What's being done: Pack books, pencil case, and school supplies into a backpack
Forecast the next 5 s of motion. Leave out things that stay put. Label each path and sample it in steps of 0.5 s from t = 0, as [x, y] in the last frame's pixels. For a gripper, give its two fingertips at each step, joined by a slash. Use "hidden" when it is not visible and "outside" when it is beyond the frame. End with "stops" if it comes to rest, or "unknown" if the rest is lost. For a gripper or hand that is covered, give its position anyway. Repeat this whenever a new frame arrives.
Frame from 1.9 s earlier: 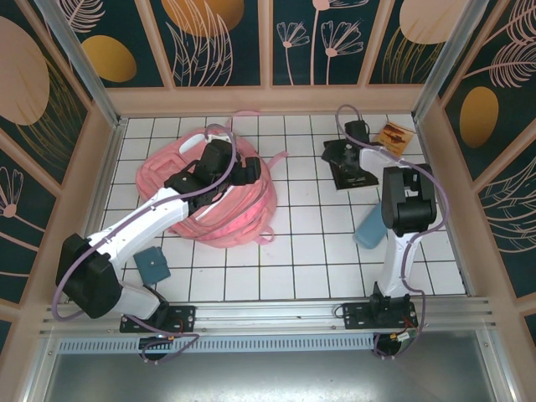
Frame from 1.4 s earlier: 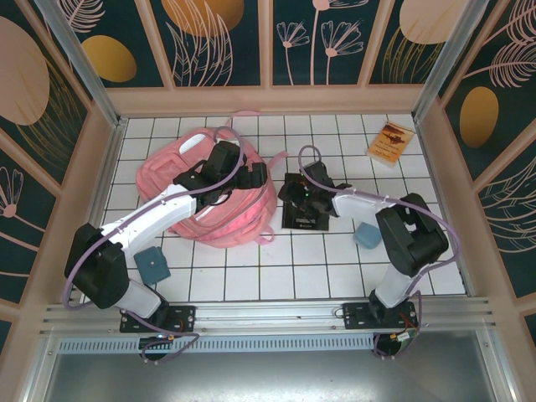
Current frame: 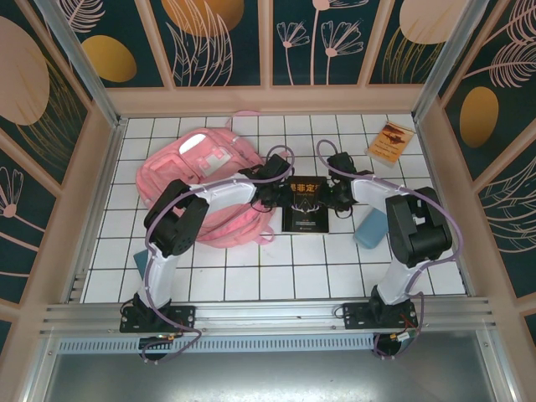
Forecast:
black book: [306, 204] [305, 202] [304, 200] [301, 186] [298, 167] [293, 163] [292, 159] [293, 157] [289, 155] [266, 124] [263, 119]
robot's left gripper: [289, 201]/[293, 200] [290, 202]/[292, 201] [290, 202]/[292, 202] [279, 174]/[301, 173] [265, 170]/[282, 164] [276, 165]/[283, 160] [274, 158]/[278, 155] [276, 154]/[277, 152] [277, 155]/[278, 154] [252, 123]/[253, 121] [248, 120]/[248, 118]
robot's right gripper: [328, 200]/[340, 204] [327, 198]/[336, 201] [330, 195]/[330, 195] [345, 173]/[345, 173] [319, 157]/[319, 158] [311, 154]/[311, 154] [318, 151]/[318, 151] [319, 152]/[319, 152] [322, 148]/[338, 162] [306, 153]/[307, 175] [295, 129]/[286, 152]

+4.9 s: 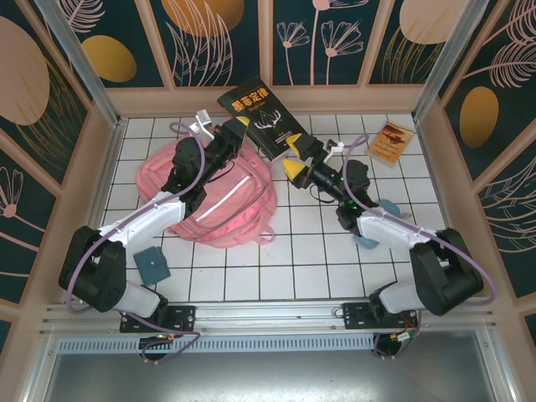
black book: [264, 118] [261, 121] [259, 123] [288, 140] [315, 155] [320, 160] [320, 161] [308, 168] [293, 176] [263, 179] [226, 177]
robot's left gripper: [249, 121]/[249, 119] [246, 122]/[246, 120] [245, 125]/[245, 122] [224, 163]/[240, 146] [238, 179]/[260, 180] [249, 199]/[263, 204] [257, 206]/[262, 209] [260, 199]/[260, 200] [244, 158]/[245, 158] [242, 143]/[243, 143] [237, 141]/[238, 141]
robot's right gripper: [300, 132]/[292, 154] [292, 126]/[283, 141] [291, 133]/[289, 137] [318, 145]/[318, 148] [342, 161]/[343, 164] [343, 163]/[344, 166] [343, 164]/[344, 167] [345, 165]/[346, 168] [328, 178]/[329, 181] [289, 181]/[291, 184] [245, 161]/[246, 164]

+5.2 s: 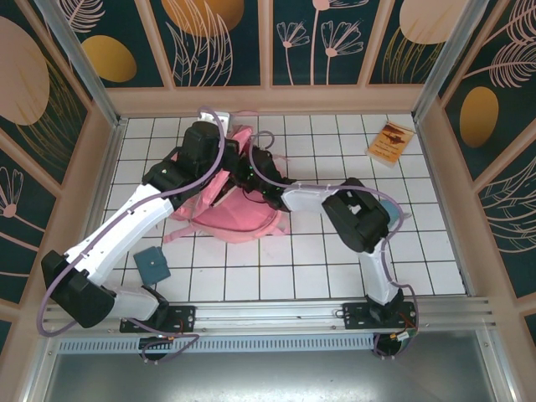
orange paperback book: [390, 143] [390, 143] [390, 143] [390, 143] [390, 143] [369, 160] [348, 176] [327, 193] [323, 197] stops
robot's left gripper: [235, 141]/[236, 141] [233, 143]/[234, 143] [234, 142]/[235, 142] [235, 165]/[261, 167] [239, 170]/[267, 169] [241, 174]/[268, 171] [243, 174]/[270, 170] [247, 174]/[273, 169] [253, 175]/[278, 169] [288, 182]/[301, 179] [321, 194]/[323, 194]
robot's right gripper: [235, 160]/[236, 163] [231, 164]/[239, 177] [252, 172]/[258, 185] [341, 150]/[352, 169] [383, 139]/[396, 158] [380, 132]/[394, 149] [370, 143]/[385, 158] [315, 187]/[333, 198] [337, 176]/[353, 188] [341, 195]/[353, 203] [342, 198]/[350, 203]

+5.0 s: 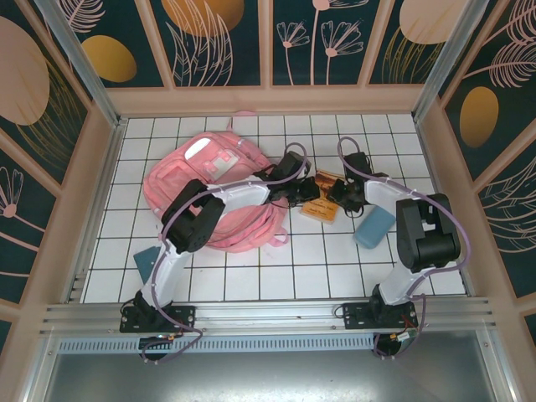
orange paperback book: [323, 197] [322, 196] [320, 196] [318, 196] [314, 182] [302, 173] [293, 164] [289, 148] [282, 132] [284, 129] [297, 136]
robot's left gripper: [321, 195]/[322, 194] [321, 199]/[322, 199] [322, 200]/[322, 200] [322, 200]/[324, 199] [294, 181]/[309, 174] [281, 168]/[297, 162] [290, 161]/[292, 159] [284, 141]/[286, 139] [276, 126]/[276, 123] [275, 128]/[275, 124] [257, 147]/[267, 132]
robot's right gripper: [342, 198]/[350, 203] [342, 194]/[346, 198] [342, 196]/[346, 198] [344, 198]/[344, 198] [339, 182]/[340, 182] [322, 169]/[322, 169] [316, 162]/[318, 163] [322, 149]/[333, 168] [309, 138]/[307, 159] [303, 138]/[300, 148] [322, 146]/[323, 149]

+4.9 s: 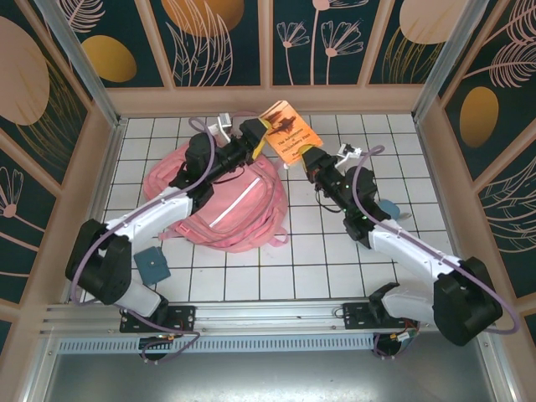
pink backpack: [219, 191] [219, 191] [219, 191] [219, 191] [217, 190] [216, 188] [220, 184] [226, 183] [231, 183] [235, 184] [239, 184]
orange paperback book: [290, 134] [327, 144] [327, 150] [327, 152] [327, 153] [328, 155] [300, 168] hidden hidden hidden hidden
robot's left gripper: [265, 139]/[270, 124] [237, 175]/[260, 170] [243, 193]/[261, 199] [246, 197]/[262, 204] [246, 197]/[261, 205] [248, 186]/[249, 186] [231, 158]/[233, 158] [243, 150]/[244, 151] [244, 150]/[245, 150] [241, 150]/[242, 150] [254, 155]/[256, 156]
robot's right gripper: [315, 144]/[314, 147] [349, 155]/[350, 158] [349, 159]/[351, 163] [348, 161]/[350, 165] [348, 162]/[350, 165] [350, 164]/[352, 168] [331, 167]/[333, 170] [290, 180]/[292, 183] [249, 164]/[251, 167] [256, 165]/[264, 180] [315, 170]/[322, 186]

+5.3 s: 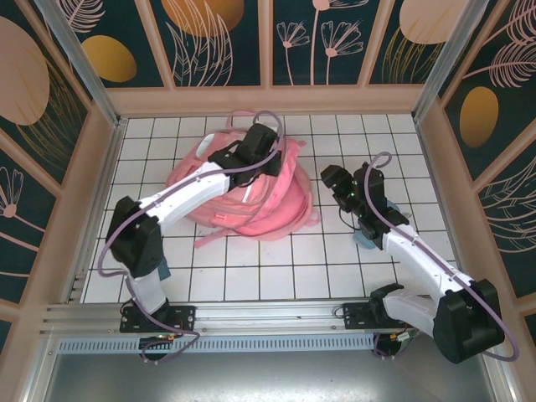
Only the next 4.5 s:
pink backpack: [242, 183] [256, 173] [260, 172] [261, 172] [263, 172] [265, 176] [264, 178] [257, 171] stops
robot's left gripper: [275, 155]/[276, 155] [289, 135]/[290, 135] [294, 141]/[295, 141] [293, 138]/[294, 138] [293, 137]/[294, 137] [293, 141]/[297, 141] [226, 169]/[245, 164] [216, 213]/[226, 202] [227, 209]/[232, 200] [228, 205]/[229, 205]
robot's right gripper: [338, 169]/[346, 185] [319, 190]/[329, 196] [276, 223]/[286, 223] [270, 214]/[281, 214] [276, 213]/[277, 213] [298, 217]/[299, 217] [286, 216]/[287, 216] [269, 205]/[270, 205] [271, 208]/[272, 208] [281, 208]/[282, 208]

